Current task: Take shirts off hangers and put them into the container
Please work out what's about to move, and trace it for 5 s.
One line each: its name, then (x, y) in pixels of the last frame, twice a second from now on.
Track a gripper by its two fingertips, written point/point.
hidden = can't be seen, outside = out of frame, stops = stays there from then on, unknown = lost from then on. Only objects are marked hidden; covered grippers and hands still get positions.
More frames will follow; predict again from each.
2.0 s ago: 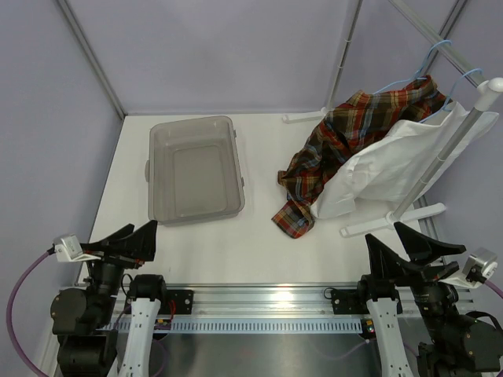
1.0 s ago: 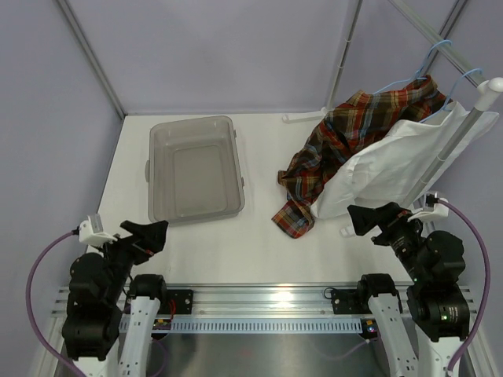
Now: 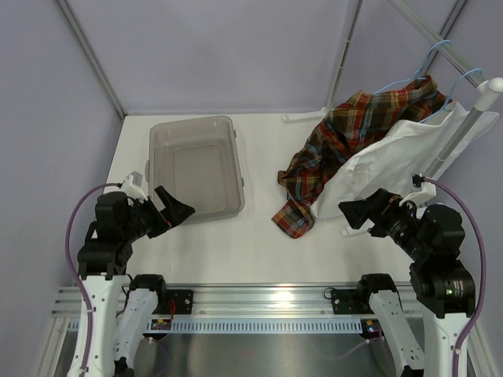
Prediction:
robot's left gripper: (173, 220)/(193, 209) (187, 209)/(204, 200) (203, 184)/(220, 184) (252, 130)/(270, 141) (307, 113)/(321, 131) (333, 102)/(344, 120) (341, 108)/(348, 119) (346, 114)/(347, 116) (351, 115)/(351, 116) (346, 117)/(347, 117) (348, 108)/(348, 108)
robot's right gripper: (342, 204)/(364, 208) (351, 203)/(376, 206) (366, 206)/(393, 212) (382, 207)/(409, 215) (383, 210)/(410, 217) (387, 220)/(414, 225) (389, 225)/(416, 228) stops

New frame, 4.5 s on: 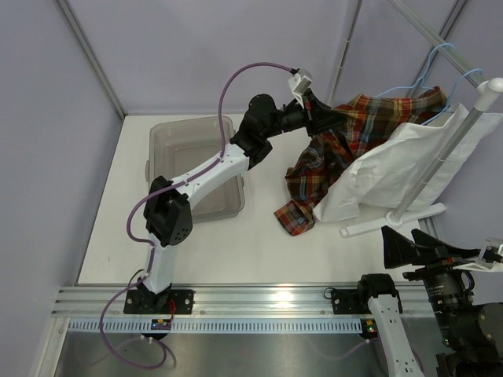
red plaid shirt: (347, 149) (344, 146) (340, 142) (336, 139) (310, 157) (291, 172) (288, 183) (287, 185) (285, 188) (285, 189) (292, 187)
light blue wire hanger: (406, 96) (396, 90) (386, 84) (376, 79) (344, 99) (320, 123) (313, 140) (311, 144) (311, 146) (313, 147) (320, 146)
white shirt: (405, 166) (404, 166) (404, 167) (403, 167) (401, 169) (392, 173) (388, 177) stops
robot's left gripper: (346, 116)/(347, 116) (348, 107)/(348, 107) (337, 92)/(337, 92) (308, 97)/(308, 97) (280, 120)/(280, 120) (262, 140)/(262, 140) (260, 152)/(260, 152) (260, 155)/(260, 155) (261, 158)/(261, 158) (249, 163)/(256, 172) (246, 177)/(252, 184)
robot's right gripper: (387, 226)/(415, 229) (388, 227)/(417, 229) (388, 226)/(417, 229) (375, 217)/(403, 218) (359, 189)/(387, 187) (350, 128)/(374, 125) (321, 121)/(340, 118) (323, 119)/(340, 117) (327, 120)/(328, 119) (330, 118)/(332, 117) (339, 114)/(340, 114)

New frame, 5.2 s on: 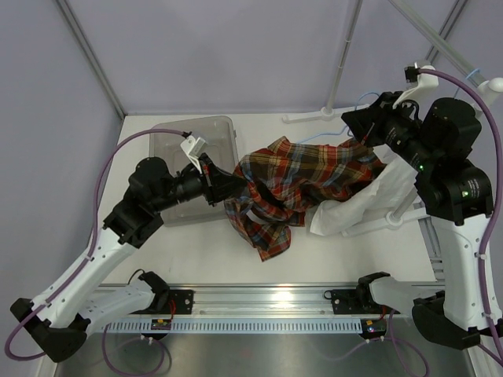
red plaid shirt: (294, 185) (293, 187) (286, 192) (291, 207) (288, 219) (288, 223) (288, 223) stops
light blue wire hanger: (325, 145) (329, 148) (319, 142) (311, 153) (307, 170) (302, 179) (300, 182) (299, 183) (299, 183) (302, 181) (297, 175)
robot's left gripper: (246, 181)/(247, 182) (218, 177)/(218, 177) (201, 183)/(201, 184) (242, 196)/(242, 197) (239, 198)/(246, 210) (241, 192)/(245, 209) (247, 190)/(249, 198) (248, 189)/(249, 196) (250, 190)/(250, 192) (248, 185)/(248, 185) (247, 179)/(247, 179)
robot's right gripper: (346, 115)/(348, 115) (361, 120)/(363, 121) (360, 125)/(362, 125) (346, 126)/(348, 127) (336, 138)/(337, 138) (329, 144)/(331, 144) (322, 151)/(323, 151) (322, 151)/(323, 151) (324, 150)/(326, 149) (326, 151)/(333, 149) (334, 159)/(359, 149)

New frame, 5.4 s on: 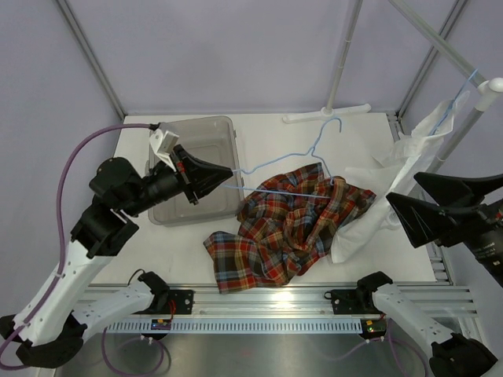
light blue wire hanger: (292, 168) (284, 161) (320, 146) (371, 118) (393, 88) (402, 79) (400, 80) (407, 79) (396, 82) (401, 81) (406, 80)
robot's left gripper: (232, 171)/(232, 171) (214, 184)/(215, 185) (252, 143)/(252, 143) (310, 132)/(310, 132) (317, 96)/(317, 97) (335, 90)/(335, 90) (324, 99)/(330, 104) (270, 108)/(295, 124) (213, 144)/(239, 157) (219, 150)/(241, 164) (208, 143)/(233, 154)
robot's right gripper: (390, 190)/(416, 171) (388, 194)/(415, 183) (453, 248)/(478, 226) (433, 260)/(461, 239) (425, 279)/(457, 256) (411, 280)/(443, 256) (409, 277)/(441, 253) (393, 262)/(422, 239) (365, 230)/(388, 211) (351, 216)/(374, 203) (338, 204)/(360, 198)

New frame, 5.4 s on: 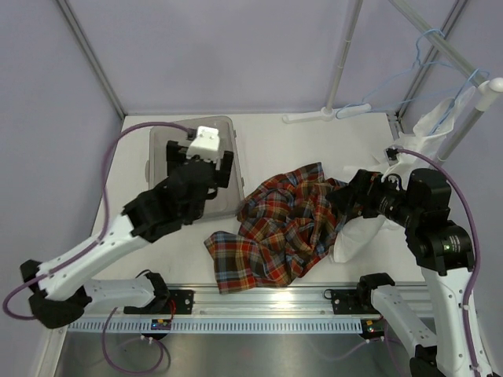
red plaid shirt: (284, 229) (284, 229) (284, 229) (284, 229) (286, 228) (288, 222) (291, 214) (266, 174) (215, 115) (169, 90) (168, 102)
light blue wire hanger: (411, 79) (409, 82) (405, 83) (407, 86) (404, 88) (403, 88) (406, 88) (407, 87) (407, 84) stops
robot's left gripper: (186, 154)/(221, 160) (244, 211)/(266, 227) (270, 233)/(294, 253) (282, 237)/(305, 256) (280, 228)/(302, 243) (296, 240)/(298, 241) (293, 215)/(294, 216) (274, 107)/(275, 108) (201, 33)/(202, 33) outside (140, 7)/(142, 7)
robot's right gripper: (328, 195)/(351, 195) (335, 198)/(358, 194) (350, 222)/(372, 209) (350, 235)/(372, 222) (347, 236)/(369, 224) (347, 237)/(369, 225) (352, 242)/(375, 227) (357, 243)/(380, 227) (351, 235)/(373, 221) (345, 229)/(365, 215) (344, 228)/(364, 214)

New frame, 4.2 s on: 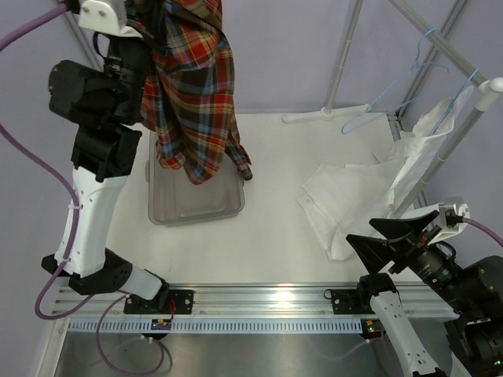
red plaid shirt: (191, 88) (150, 93) (184, 111) (205, 130) (195, 155) (194, 178) (194, 180) (194, 179) (193, 175) stops
robot's left gripper: outside outside (181, 57)/(182, 57) (182, 69)/(183, 69) (164, 109)/(165, 109) (184, 156)/(185, 155) (187, 165)/(203, 159) (226, 131)/(247, 136) (332, 167)/(349, 187) (377, 147)/(396, 168) (378, 160)/(396, 179)
robot's right gripper: (350, 234)/(371, 219) (342, 227)/(363, 214) (346, 230)/(367, 214) (347, 235)/(367, 218) (346, 236)/(366, 219) (352, 241)/(372, 221) (358, 246)/(379, 225) (402, 218)/(429, 225) (432, 229)/(457, 250) (429, 234)/(455, 253) (431, 239)/(456, 258)

